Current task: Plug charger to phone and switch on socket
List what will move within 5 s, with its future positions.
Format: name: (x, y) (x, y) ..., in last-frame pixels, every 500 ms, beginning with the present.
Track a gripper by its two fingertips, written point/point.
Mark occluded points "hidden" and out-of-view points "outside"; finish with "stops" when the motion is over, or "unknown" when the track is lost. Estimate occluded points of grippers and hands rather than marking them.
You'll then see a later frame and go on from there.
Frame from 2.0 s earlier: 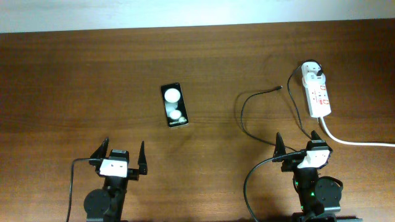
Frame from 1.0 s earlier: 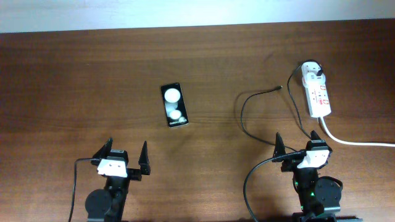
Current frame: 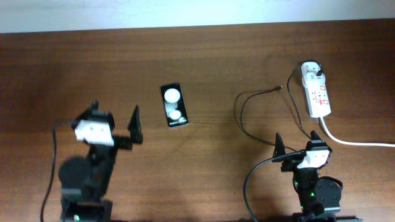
black smartphone: (175, 105) (175, 105) (175, 105) (175, 105) (175, 105) (175, 105) (175, 103) (175, 98) (175, 94) (168, 60) (163, 52)
robot's left gripper: (98, 107)/(136, 111) (157, 56)/(188, 67) (135, 41)/(170, 34) (152, 65)/(182, 58) (158, 98)/(185, 91) (160, 102)/(186, 98) (162, 108)/(188, 103) (166, 107)/(185, 104) (165, 94)/(185, 91) (154, 60)/(177, 55) (126, 44)/(156, 39)

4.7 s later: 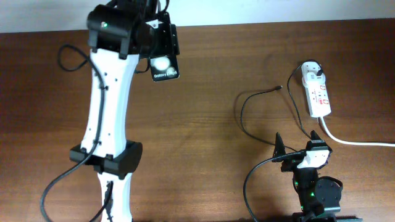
black smartphone: (162, 52) (164, 53) (173, 60) (183, 70) (186, 73) (191, 74) (197, 75) (200, 76) (217, 79) (220, 80) (215, 84)
robot's left gripper: (149, 51)/(174, 46) (115, 51)/(146, 46) (165, 69)/(187, 63) (173, 78)/(192, 66) (177, 77)/(194, 64) (182, 77)/(198, 63) (190, 79)/(206, 65) (192, 80)/(208, 65) (213, 88)/(231, 75) (214, 89)/(233, 75) (142, 74)/(168, 57)
robot's right gripper: (278, 134)/(311, 132) (278, 134)/(311, 132) (278, 134)/(311, 132) (278, 134)/(311, 132) (271, 134)/(279, 138) (254, 131)/(266, 132) (230, 111)/(240, 107) (226, 95)/(232, 96) (224, 88)/(230, 90) (228, 90)/(228, 90) (224, 91)/(224, 91)

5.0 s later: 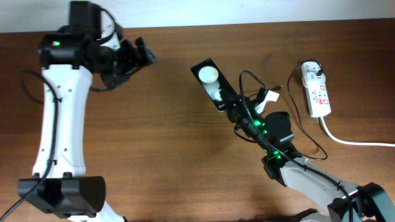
black smartphone: (215, 85) (215, 91) (215, 96) (214, 93) (214, 90) (215, 89) (206, 90) (192, 91) (179, 93) stops
robot's left gripper: (135, 76)/(161, 59) (164, 90)/(182, 76) (169, 88)/(187, 73) (186, 96)/(207, 83) (200, 95)/(213, 76) (201, 86)/(210, 78) (210, 79)/(211, 77) (182, 70)/(183, 69) (174, 85)/(175, 85) stops
robot's right gripper: (222, 92)/(222, 92) (218, 106)/(218, 106) (222, 103)/(222, 103) (222, 98)/(222, 99) (223, 96)/(223, 96) (222, 95)/(222, 95) (222, 91)/(222, 91) (215, 92)/(213, 109) (212, 119)/(230, 128) (262, 77)/(287, 93) (261, 93)/(264, 96)

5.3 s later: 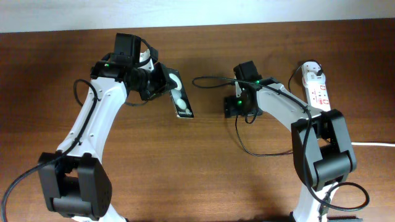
black smartphone: (179, 93) (179, 94) (190, 69) (192, 63) (192, 62) (191, 60) (193, 61) (192, 58) (191, 57) (192, 58) (190, 64)
black charger cable: (283, 121) (283, 121) (284, 125) (277, 126) (269, 126) (261, 126) (258, 126) stops
robot's left gripper: (175, 86)/(175, 86) (175, 86)/(175, 86) (183, 64)/(183, 63) (194, 54)/(194, 53) (192, 53)/(192, 53) (190, 52)/(190, 51) (190, 52)/(191, 51) (189, 49)/(190, 48) (189, 49)/(189, 49) (190, 50)/(190, 49) (189, 56)/(190, 56)
robot's right gripper: (227, 112)/(246, 111) (242, 102)/(248, 103) (252, 104)/(252, 104) (209, 114)/(209, 114) (206, 112)/(206, 112) (204, 110)/(204, 109) (197, 104)/(199, 104) (190, 107)/(216, 100) (187, 102)/(205, 97) (192, 102)/(209, 98) (197, 96)/(198, 96)

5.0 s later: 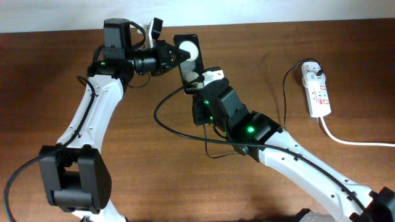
black smartphone: (190, 64) (187, 69) (197, 86) (208, 104) (208, 102) stops
black charger cable: (257, 126) (256, 126) (260, 133) (264, 140) stops
robot's left gripper: (189, 56)/(190, 56) (185, 60)/(186, 60) (210, 75)/(210, 75) (206, 99)/(214, 94) (200, 93)/(219, 87) (166, 77)/(192, 76) (110, 40)/(144, 35) outside outside/(45, 30) outside/(2, 123) outside
robot's right gripper: (197, 96)/(198, 96) (183, 102)/(206, 94) (200, 106)/(229, 99) (201, 111)/(232, 104) (204, 115)/(234, 108) (204, 116)/(235, 108) (204, 116)/(235, 108) (210, 114)/(228, 110) (231, 109)/(231, 109) (243, 105)/(244, 105) (305, 100)/(305, 100)

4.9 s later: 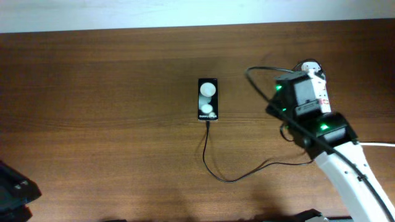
robot's left gripper: outside (42, 209)/(93, 204) outside outside stops
robot's right gripper: (286, 100)/(286, 100) (330, 88)/(330, 88) (326, 87)/(326, 87) (323, 85)/(323, 85) (321, 86)/(321, 86) (327, 96)/(327, 96) (356, 124)/(371, 139) (341, 138)/(371, 167) (294, 130)/(326, 132) (291, 126)/(322, 126) (282, 132)/(313, 132)

